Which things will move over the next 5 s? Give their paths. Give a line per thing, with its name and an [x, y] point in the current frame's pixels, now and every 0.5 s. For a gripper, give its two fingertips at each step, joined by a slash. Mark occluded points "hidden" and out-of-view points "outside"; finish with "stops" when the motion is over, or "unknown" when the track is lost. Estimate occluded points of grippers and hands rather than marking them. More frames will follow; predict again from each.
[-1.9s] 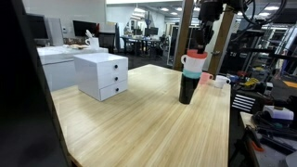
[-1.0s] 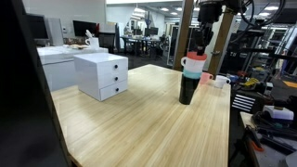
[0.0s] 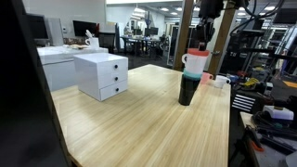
white mug with red rim: [195, 62] [195, 62] [195, 63] [195, 63] [193, 58] [193, 53] [192, 49] [192, 47] [190, 53] [189, 60] [190, 67]
gripper: [202, 53]/[202, 53] [201, 51]/[201, 51] [202, 54]/[201, 54] [202, 53]/[202, 54] [200, 49]/[200, 49] [201, 44]/[201, 44] [201, 38]/[200, 38] [201, 38]/[201, 38] [198, 48]/[198, 48] [196, 56]/[196, 56] [198, 63]/[197, 63]

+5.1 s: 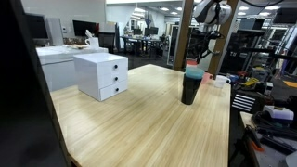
gripper: [198, 64]/[197, 64] [196, 65]/[195, 65] [194, 68]/[194, 68] [196, 66]/[189, 65] [189, 56]/[175, 54] [185, 62]/[172, 61] [191, 62]/[180, 62] [198, 59]/[190, 59] [205, 60]/[199, 61] [209, 64]/[204, 67] [205, 66]/[200, 70]

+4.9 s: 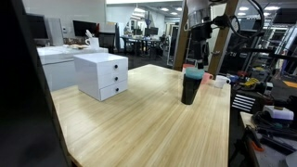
teal plastic cup: [193, 78] [193, 78] [194, 77] [195, 76] [195, 67] [189, 45] [177, 45] [176, 51] [175, 57] [175, 63] [176, 64]
gripper: [206, 66]/[201, 69] [202, 70]/[198, 73] [200, 72]/[199, 73] [199, 71]/[199, 71] [200, 61]/[200, 61] [196, 40]/[195, 40] [184, 43]/[184, 43] [178, 55]/[177, 55] [179, 60]/[178, 59] [181, 62]/[180, 62] [182, 64]/[182, 64]

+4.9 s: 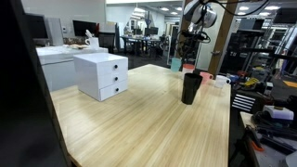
white mug with red rim: [187, 72] [188, 72] [188, 72] [190, 72] [193, 73] [196, 73] stops
teal plastic cup: [176, 64] [177, 63] [179, 62] [181, 62] [184, 63] [186, 64] [183, 62] [180, 62] [177, 63] [176, 65] [176, 68]
gripper: [182, 64]/[182, 64] [185, 62]/[184, 62] [185, 60]/[185, 60] [187, 59]/[186, 59] [190, 60]/[189, 60] [193, 60]/[192, 60] [191, 59]/[191, 59] [186, 60]/[185, 60] [183, 62]/[183, 62] [182, 64]/[182, 64] [182, 67]/[181, 67]

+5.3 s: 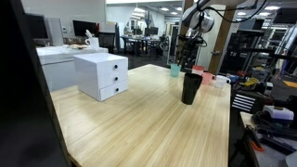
tall black cup: [191, 88] [191, 88] [191, 88] [193, 89] [196, 90] [197, 90] [197, 90] [197, 90] [197, 91] [196, 90] [187, 81]
gripper: [183, 68]/[179, 66] [181, 60]/[170, 56] [174, 63]/[159, 59] [191, 75]/[177, 76] [197, 71]/[189, 75] [200, 71]/[194, 75] [201, 73]/[197, 77] [202, 76]/[199, 81] [201, 81]/[200, 84] [199, 82]/[199, 82] [189, 73]/[189, 73]

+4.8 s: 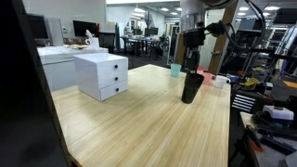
teal plastic cup: [175, 70] [175, 70] [175, 70] [175, 70] [177, 70] [180, 70] [183, 71] [187, 72] stops
tall black cup: [192, 87] [181, 72] [175, 66] [170, 62] [170, 60] [172, 60] [176, 61] [179, 62] [178, 63] [177, 64] [177, 65]
gripper: [194, 79]/[194, 79] [183, 65]/[183, 65] [175, 59]/[175, 59] [169, 55]/[169, 55] [169, 54]/[168, 54] [172, 53]/[172, 53] [176, 53]/[176, 54] [178, 55]/[178, 55] [177, 57]/[177, 57] [175, 58]/[175, 59] [175, 59]/[174, 59]

